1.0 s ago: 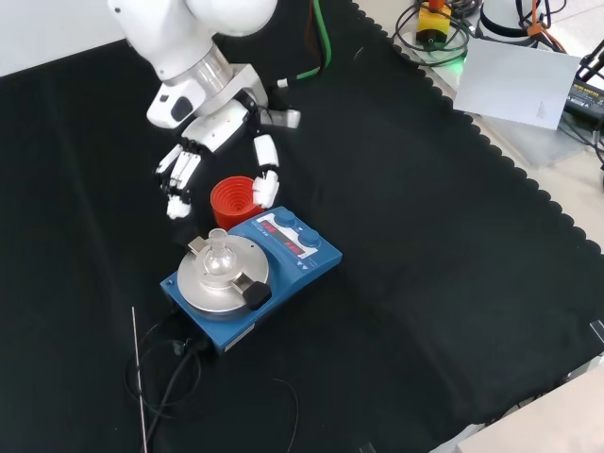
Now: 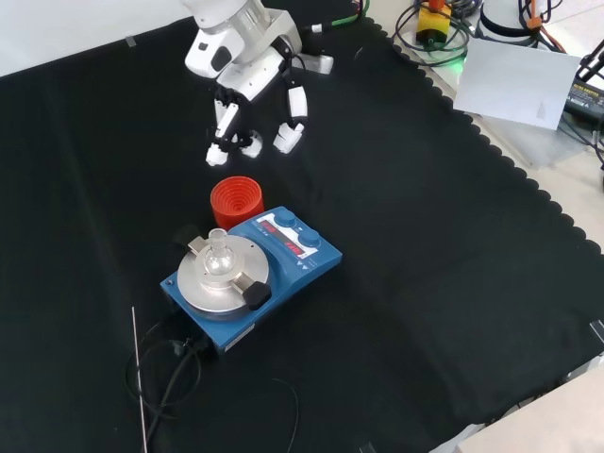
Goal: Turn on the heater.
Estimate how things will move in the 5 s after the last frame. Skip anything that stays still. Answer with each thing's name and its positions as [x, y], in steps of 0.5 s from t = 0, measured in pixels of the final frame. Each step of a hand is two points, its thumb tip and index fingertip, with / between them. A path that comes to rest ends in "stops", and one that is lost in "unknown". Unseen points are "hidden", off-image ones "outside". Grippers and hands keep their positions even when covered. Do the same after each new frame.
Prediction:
white robot hand: [282, 147]/[215, 160] [297, 144]/[244, 167] [311, 141]/[264, 178] [325, 140]/[281, 191] [337, 143]/[297, 198] [344, 147]/[306, 205] [342, 155]/[307, 214] [341, 162]/[308, 223] [342, 168]/[311, 228] [340, 172]/[309, 233] [340, 175]/[309, 236]

